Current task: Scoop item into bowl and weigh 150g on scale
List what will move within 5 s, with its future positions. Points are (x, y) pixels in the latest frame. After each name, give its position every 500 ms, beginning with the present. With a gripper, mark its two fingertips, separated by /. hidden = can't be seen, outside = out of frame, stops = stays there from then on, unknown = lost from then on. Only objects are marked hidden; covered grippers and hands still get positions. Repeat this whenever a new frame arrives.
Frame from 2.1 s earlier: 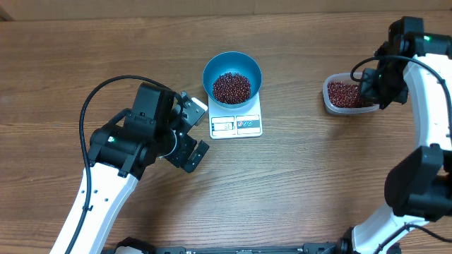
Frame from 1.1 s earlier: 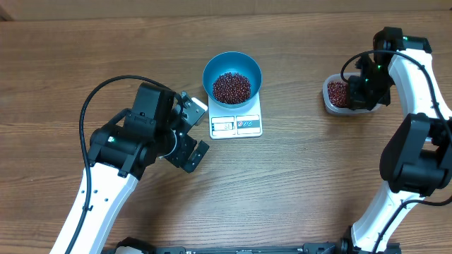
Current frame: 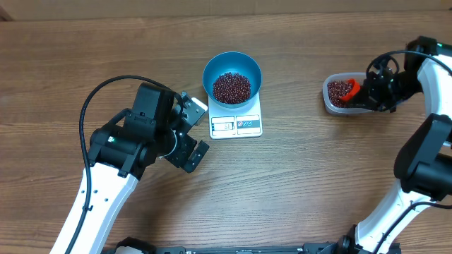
red measuring scoop: (352, 92) (360, 97) (360, 88) (342, 78) (313, 67) (287, 66) (264, 71) (241, 77) hidden hidden hidden
robot's right gripper: (350, 104)/(350, 104) (361, 108)/(361, 108) (363, 104)/(363, 104) (349, 88)/(349, 88) (316, 81)/(316, 81) (294, 79)/(294, 79) (285, 79)/(285, 79) (247, 91)/(247, 91) (250, 93)/(250, 93) (252, 93)/(252, 93) (254, 92)/(254, 92)

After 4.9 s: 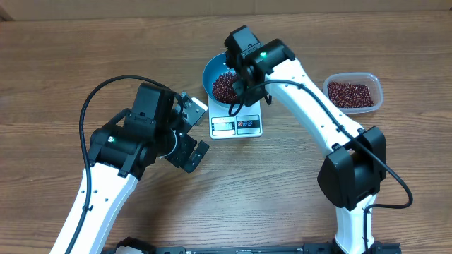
robot's right gripper: (254, 92)/(254, 92) (256, 88)/(256, 88) (256, 79)/(256, 79) (305, 87)/(305, 87) (379, 89)/(379, 89) (361, 100)/(361, 100) (355, 103)/(355, 103) (340, 106)/(340, 106) (343, 104)/(343, 104) (360, 102)/(360, 102) (365, 109)/(365, 109)

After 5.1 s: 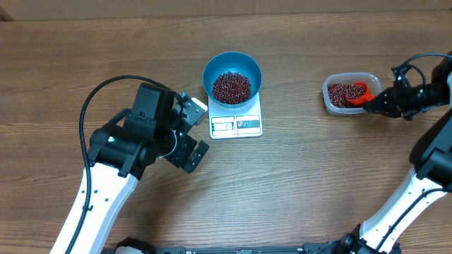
red measuring scoop: (361, 95) (359, 87) (341, 78) (313, 68) (269, 67) (241, 77) (237, 80) hidden hidden hidden (358, 74)
robot's right gripper: (365, 107)/(365, 107) (363, 101)/(363, 101) (349, 93)/(349, 93) (319, 86)/(319, 86) (274, 82)/(274, 82) (252, 92)/(252, 92) (249, 86)/(249, 86) (253, 81)/(253, 81) (259, 59)/(259, 59) (342, 69)/(342, 69) (359, 107)/(359, 107)

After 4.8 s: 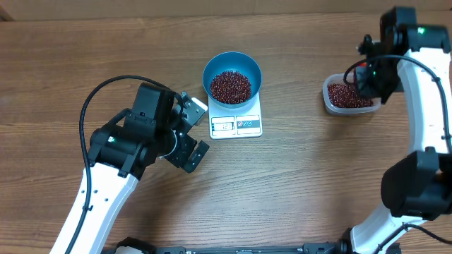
red measuring scoop: (362, 68) (354, 83) (344, 90) (351, 93) (362, 95) (327, 83) (278, 68) (267, 64) (256, 61) (249, 58) (247, 58)
robot's right gripper: (364, 96)/(364, 96) (357, 107)/(357, 107) (342, 115)/(342, 115) (356, 114)/(356, 114) (366, 113)/(366, 113) (341, 104)/(341, 104) (285, 88)/(285, 88) (259, 89)/(259, 89) (260, 78)/(260, 78) stops

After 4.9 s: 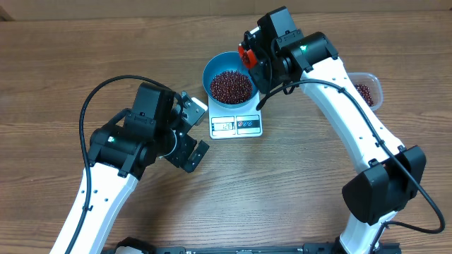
red measuring scoop: (248, 58) (245, 57) hidden hidden hidden hidden hidden (342, 93) (354, 97) (359, 93) (329, 84)
robot's right gripper: (261, 76)/(261, 76) (260, 75)/(260, 75) (254, 75)/(254, 75) (266, 80)/(266, 80) (349, 89)/(349, 89) (354, 99)/(354, 99) (345, 115)/(345, 115) (335, 118)/(335, 118) (352, 116)/(352, 116) (360, 114)/(360, 114) (330, 103)/(330, 103)

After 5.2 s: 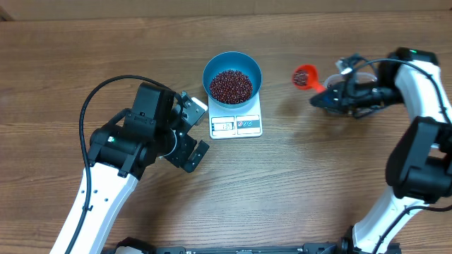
red measuring scoop: (309, 79) (256, 71) (237, 84) (237, 75) stops
robot's right gripper: (308, 101)/(308, 101) (263, 94)/(263, 94) (247, 105)/(247, 105) (249, 96)/(249, 96) (252, 92)/(252, 92) stops

